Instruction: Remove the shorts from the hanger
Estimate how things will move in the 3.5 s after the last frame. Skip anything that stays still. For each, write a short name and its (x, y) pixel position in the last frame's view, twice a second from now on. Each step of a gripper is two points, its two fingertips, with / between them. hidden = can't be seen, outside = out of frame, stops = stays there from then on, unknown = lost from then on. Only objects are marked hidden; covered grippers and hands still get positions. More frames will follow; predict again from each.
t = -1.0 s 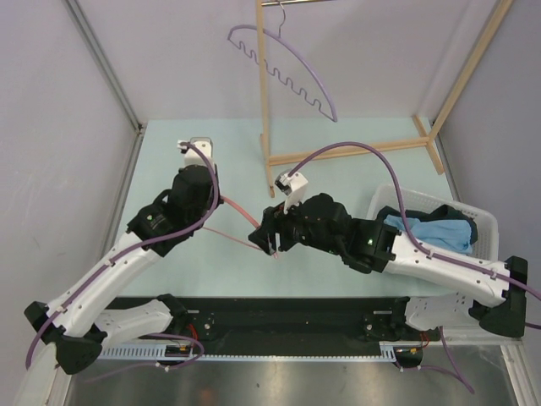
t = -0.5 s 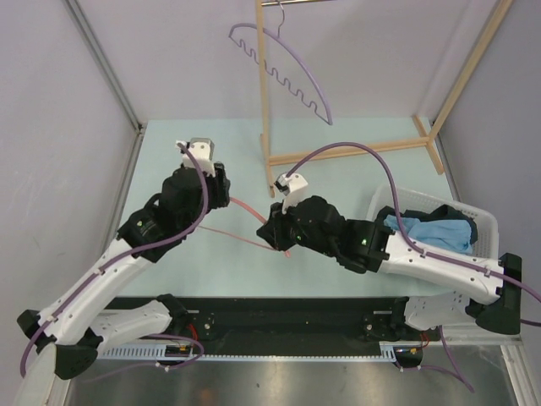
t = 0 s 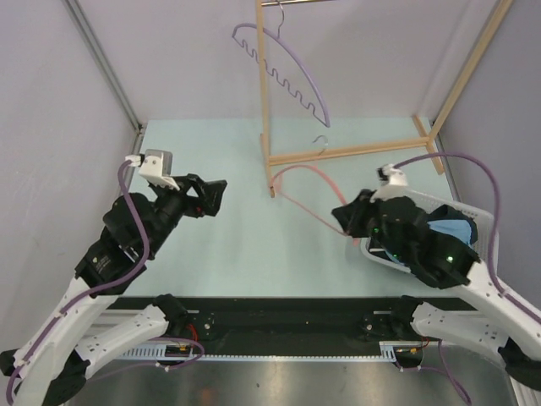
pink hanger: (314, 193) (360, 151) (353, 98) (329, 73) (308, 61) (283, 65) (277, 66) (290, 65)
purple wavy hanger: (281, 66) (281, 66) (281, 67) (281, 67) (280, 68) (269, 68) (267, 69) (274, 69)
robot's left gripper: (197, 177)/(226, 181) (204, 184)/(232, 188) (208, 188)/(235, 194) (210, 190)/(236, 196) (209, 190)/(235, 197) (206, 192)/(233, 200) (205, 194)/(232, 202) (219, 199)/(244, 208)
robot's right gripper: (335, 210)/(336, 210) (378, 175)/(380, 176) (364, 120)/(366, 120) (347, 94)/(349, 94) (331, 86)/(333, 86) (298, 90)/(300, 90) (287, 96)/(300, 92) (312, 131)/(343, 130)

